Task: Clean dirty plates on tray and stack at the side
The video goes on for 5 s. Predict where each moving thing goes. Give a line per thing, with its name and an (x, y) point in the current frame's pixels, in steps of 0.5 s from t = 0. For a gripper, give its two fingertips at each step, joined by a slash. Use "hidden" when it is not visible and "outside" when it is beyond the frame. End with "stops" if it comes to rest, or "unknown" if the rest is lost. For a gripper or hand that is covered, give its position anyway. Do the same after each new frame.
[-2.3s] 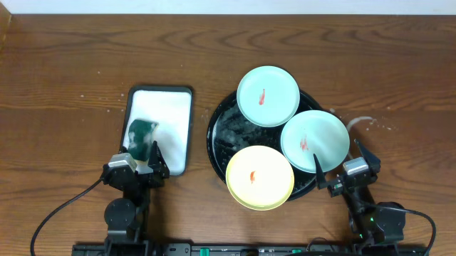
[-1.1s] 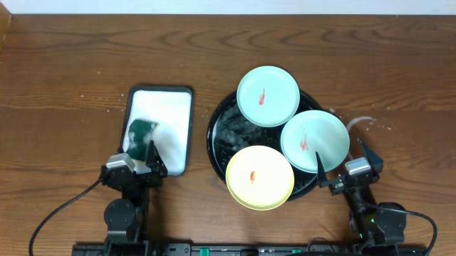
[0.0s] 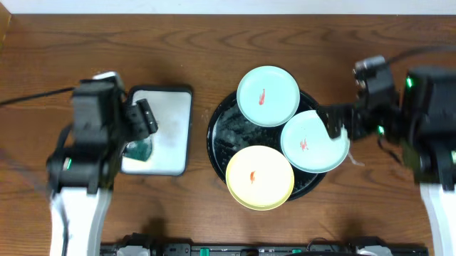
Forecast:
green and yellow sponge: (141, 139) (142, 139) (142, 139) (149, 139) (159, 134) (164, 130) (168, 126) (170, 124) (171, 126) stops
rectangular tray of soap foam: (157, 131) (157, 131) (157, 131) (160, 131) (163, 133) (163, 133) (163, 133) (163, 133) (164, 135) stops
robot's left gripper: (114, 117)/(148, 109) (128, 139)/(154, 134) (142, 139)/(156, 136) (156, 141)/(158, 140) (157, 129)/(164, 127) (149, 130)/(170, 126) (156, 129)/(174, 124) (165, 129)/(169, 128) (155, 137)/(175, 132) (158, 133)/(175, 128) (164, 129)/(180, 127)
robot's right gripper: (315, 106)/(352, 94) (295, 107)/(323, 95) (295, 107)/(322, 95) (295, 107)/(322, 95) (297, 106)/(324, 95) stops

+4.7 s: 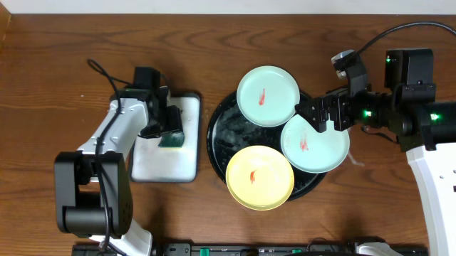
green and yellow sponge: (172, 129) (172, 128) (172, 128) (173, 128) (173, 128) (171, 124) (170, 119) (185, 103) (214, 97) (242, 100) (256, 117)
mint green plate: (268, 96) (268, 96) (268, 96) (268, 96) (268, 96) (268, 96) (268, 96) (268, 96) (264, 102) (259, 111) (261, 114)
robot's left gripper: (163, 130)/(181, 127) (168, 129)/(176, 128) (171, 130)/(173, 130) (162, 130)/(181, 129) (166, 131)/(179, 129) (173, 131)/(175, 130) (169, 127)/(171, 127) (183, 97)/(185, 97) (215, 86)/(217, 86) (247, 100)/(249, 101) (255, 116)/(256, 116)
robot's right gripper: (297, 108)/(325, 97) (297, 108)/(325, 97) (297, 108)/(325, 97) (297, 108)/(325, 97) (297, 108)/(325, 97) (297, 108)/(325, 97) (302, 104)/(328, 97) (296, 83)/(320, 82) (292, 100)/(301, 100) (288, 111)/(288, 111) (289, 114)/(289, 114)

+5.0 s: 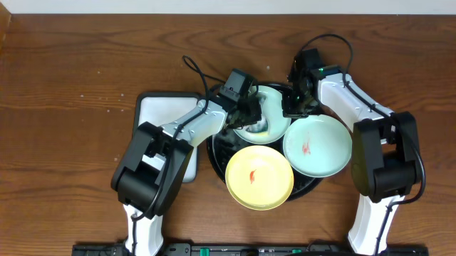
green and yellow sponge: (256, 117) (244, 110) (258, 110) (250, 109) (252, 111) (259, 121) (240, 116) (236, 110) (197, 103) (155, 132) (147, 138)
mint green plate: (261, 114) (260, 112) (261, 113) (260, 113) (259, 114) (258, 118) (257, 117) (255, 115) (259, 113) (271, 96) (271, 100)
robot's left gripper: (255, 116)/(256, 116) (243, 109)/(245, 108) (270, 117)/(271, 116) (239, 108)/(240, 108) (259, 106)/(261, 105) (255, 122)/(256, 122) (235, 116)/(237, 115) (233, 105)/(235, 105) (189, 102)/(191, 102) (142, 133)/(144, 132) (143, 139)/(145, 138)
robot's right gripper: (289, 114)/(289, 114) (288, 114)/(288, 114) (289, 115)/(289, 115) (288, 114)/(288, 114) (289, 116)/(289, 116) (287, 116)/(287, 116) (287, 116)/(287, 116) (286, 115)/(286, 115) (292, 110)/(292, 110) (305, 85)/(305, 85) (300, 86)/(300, 86)

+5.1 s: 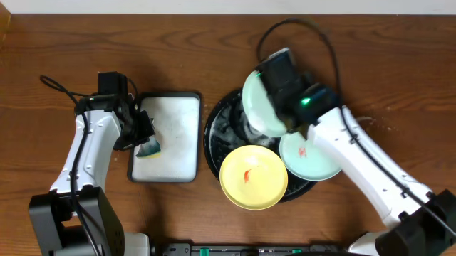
mint green plate: (271, 102) (268, 101) (268, 97) (269, 96) (269, 97) (267, 99) (265, 103) (271, 103) (296, 101) (333, 116) (369, 131)
robot's right gripper: (295, 87)/(295, 87) (286, 87)/(286, 87) (288, 84)/(288, 84) (289, 84)/(289, 84) (289, 84)/(289, 84) (289, 84)/(289, 84) (280, 87)/(280, 87) (281, 92)/(281, 92) (354, 92)/(354, 92) (430, 147)/(430, 147) (410, 147)/(421, 164)

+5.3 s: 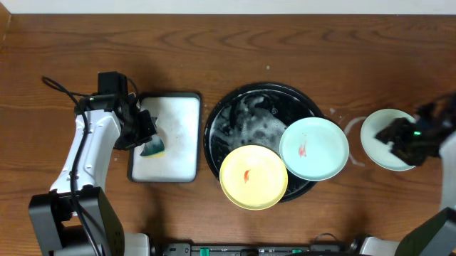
green and yellow sponge: (150, 137) (150, 137) (150, 136) (156, 133) (163, 131) (162, 131) (161, 131) (161, 131) (161, 131) (165, 131) (184, 122)
mint green plate: (314, 149) (315, 146) (309, 125) (284, 119) stops
robot's left gripper: (147, 138)/(149, 137) (147, 137)/(149, 136) (147, 136)/(149, 135) (153, 133)/(154, 133) (161, 133)/(163, 132) (159, 131)/(161, 130) (158, 131)/(160, 130) (157, 131)/(159, 130) (157, 131)/(159, 130) (160, 128)/(161, 128) (164, 139)/(166, 138)
robot's right gripper: (371, 137)/(386, 149) (341, 151)/(352, 156) (340, 127)/(340, 127) (310, 120)/(310, 120) (309, 115)/(315, 115) (304, 122)/(310, 122) (301, 127)/(306, 127) (315, 120)/(323, 121) (311, 124)/(315, 125) stops

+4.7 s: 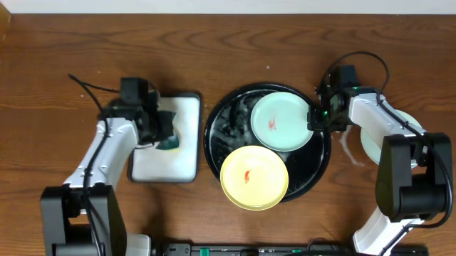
green and yellow sponge: (167, 131) (195, 116) (223, 100) (249, 100) (272, 123) (266, 115) (282, 125) (266, 121) (266, 121) (273, 124) (279, 126)
robot's left gripper: (164, 132)/(166, 132) (163, 141)/(165, 141) (179, 95)/(181, 94) (271, 111)/(273, 111) (268, 122)/(270, 122) (268, 112)/(270, 112) (287, 124)/(289, 124) (258, 120)/(260, 119) (261, 112)/(262, 112) (284, 119)/(286, 119) (272, 126)/(274, 125)

